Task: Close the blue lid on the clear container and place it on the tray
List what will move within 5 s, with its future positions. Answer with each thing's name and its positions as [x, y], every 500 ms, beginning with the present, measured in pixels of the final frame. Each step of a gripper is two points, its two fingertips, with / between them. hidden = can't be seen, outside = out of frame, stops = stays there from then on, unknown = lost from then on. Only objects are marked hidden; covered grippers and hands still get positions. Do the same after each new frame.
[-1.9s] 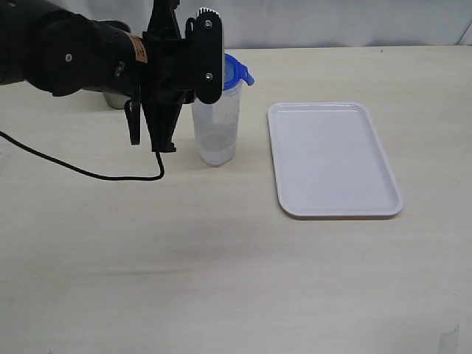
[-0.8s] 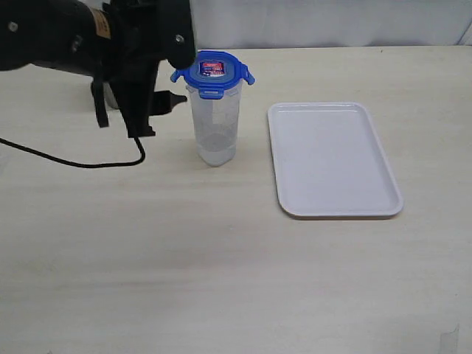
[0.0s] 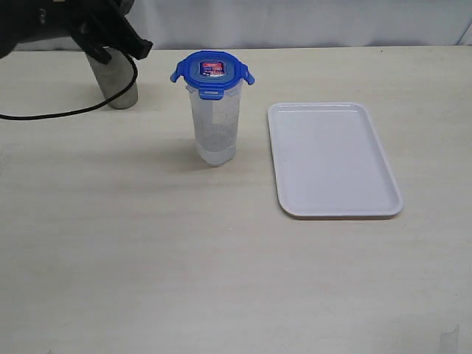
robot's left gripper: [133, 3]/[133, 3] outside [159, 49]/[159, 49] [174, 60]/[174, 60] [174, 58]/[174, 58] [174, 58]/[174, 58] [174, 57]/[174, 57] [177, 62]/[177, 62] [177, 70]/[177, 70] [179, 78]/[179, 78] [178, 79]/[178, 79]
robot's right gripper: outside outside outside outside [254, 105]/[255, 103] [244, 110]/[246, 108] [245, 107]/[246, 105] [249, 100]/[251, 98] stops

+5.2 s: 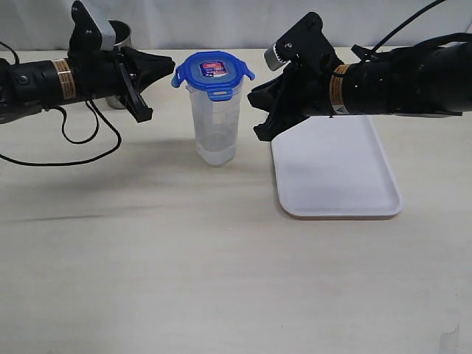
robot's left gripper: [173, 65]/[173, 65] [178, 75]/[178, 75] [178, 67]/[178, 67] [181, 73]/[181, 73] [182, 78]/[182, 78] [147, 58]/[147, 58] [121, 53]/[121, 53] [164, 72]/[164, 72] [172, 76]/[172, 76] stops
robot's right gripper: [250, 100]/[252, 98] [250, 100]/[252, 98] [250, 100]/[252, 98] [250, 100]/[252, 98] [250, 100]/[252, 98] [250, 100]/[252, 98] [251, 99]/[253, 97] [252, 99]/[253, 97] [252, 99]/[254, 97] [252, 99]/[254, 97] [315, 50]/[318, 49]

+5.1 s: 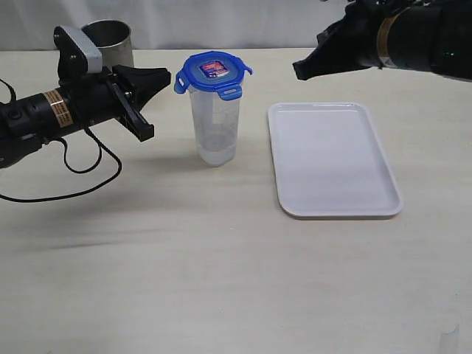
robot's left gripper: [169, 76]/[169, 76] [168, 76]/[168, 76] [174, 79]/[174, 79] [174, 79]/[174, 79] [171, 86]/[171, 86] [176, 118]/[177, 119] [184, 101]/[215, 142] [197, 100]/[229, 138] [210, 102]/[241, 140] [211, 98]/[242, 137] [215, 95]/[241, 126]
robot's right gripper: [319, 37]/[322, 36] [228, 24]/[230, 23] [219, 64]/[221, 63] [217, 73]/[220, 71] stops

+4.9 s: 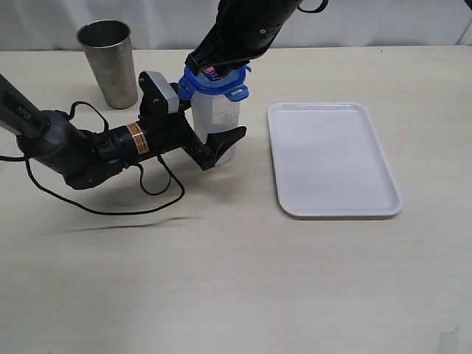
robot's left gripper: [213, 92]/[244, 130] [219, 100]/[241, 128] [220, 104]/[241, 130] stops
robot's right gripper: [218, 74]/[220, 72] [217, 74]/[221, 72] [203, 47]/[228, 37] [177, 68]/[201, 52] [178, 89]/[201, 72] [182, 95]/[201, 73] [182, 99]/[197, 77] [181, 102]/[193, 80] [183, 109]/[194, 86] [181, 111]/[191, 90] [184, 112]/[193, 91]

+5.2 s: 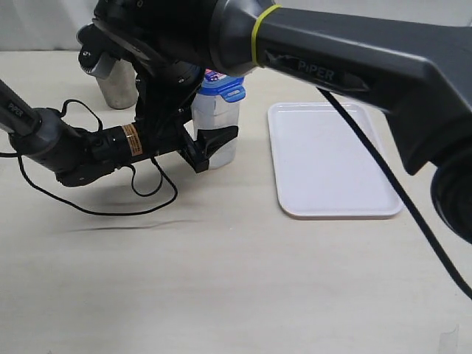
blue lid: [215, 74] [214, 75] [209, 80] [201, 86] [201, 86] [205, 83] [206, 78] [209, 91] [209, 88] [206, 86] [202, 83]
clear plastic container: [215, 120] [215, 121] [216, 121] [216, 120] [216, 120] [215, 120] [212, 117] [214, 131] [211, 129] [209, 128] [205, 126]
robot's left gripper: [216, 103]/[237, 129] [216, 104]/[237, 130] [217, 105]/[237, 131] [218, 105]/[238, 131] [218, 104]/[237, 131] [219, 106]/[237, 135] [217, 103]/[234, 133] [220, 116]/[233, 148] [218, 116]/[232, 147] [214, 114]/[229, 144] [212, 112]/[228, 142]
robot's right gripper: [184, 113]/[192, 92] [181, 120]/[189, 99] [174, 134]/[190, 99] [154, 139]/[179, 112] [161, 111]/[189, 87] [186, 52]/[217, 31] [201, 65]/[226, 39] [224, 129]/[228, 98] [223, 131]/[221, 97] [219, 132]/[216, 98] [218, 132]/[214, 104]

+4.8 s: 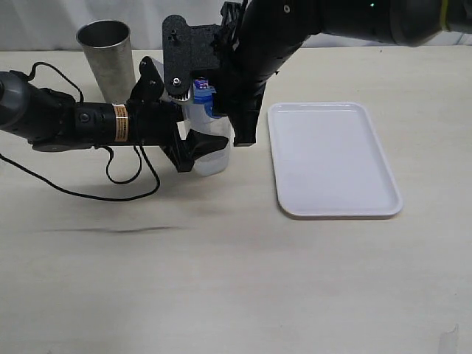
blue lid: [204, 85] [198, 81] [202, 83] [207, 85] [210, 87] [209, 88] [202, 87] [200, 88] [206, 97] [216, 111] [217, 129]
clear plastic container: [207, 128] [202, 124] [205, 125] [210, 127] [215, 129] [213, 129] [207, 127] [205, 126] [209, 127] [215, 129] [215, 133]
robot's left gripper: [213, 113]/[229, 142] [209, 111]/[226, 140] [208, 110]/[224, 138] [218, 115]/[231, 148] [220, 115]/[233, 147] [220, 114]/[233, 146] [216, 114]/[230, 145] [213, 112]/[226, 144] [214, 110]/[224, 147] [222, 115]/[226, 157] [227, 121]/[225, 164]
robot's right gripper: [220, 131]/[216, 102] [214, 129]/[209, 102] [200, 130]/[201, 96] [190, 129]/[199, 96] [193, 44]/[222, 33] [222, 94]/[250, 91] [212, 104]/[232, 104] [207, 109]/[226, 111] [213, 112]/[231, 110] [215, 103]/[240, 92] [214, 110]/[222, 76]

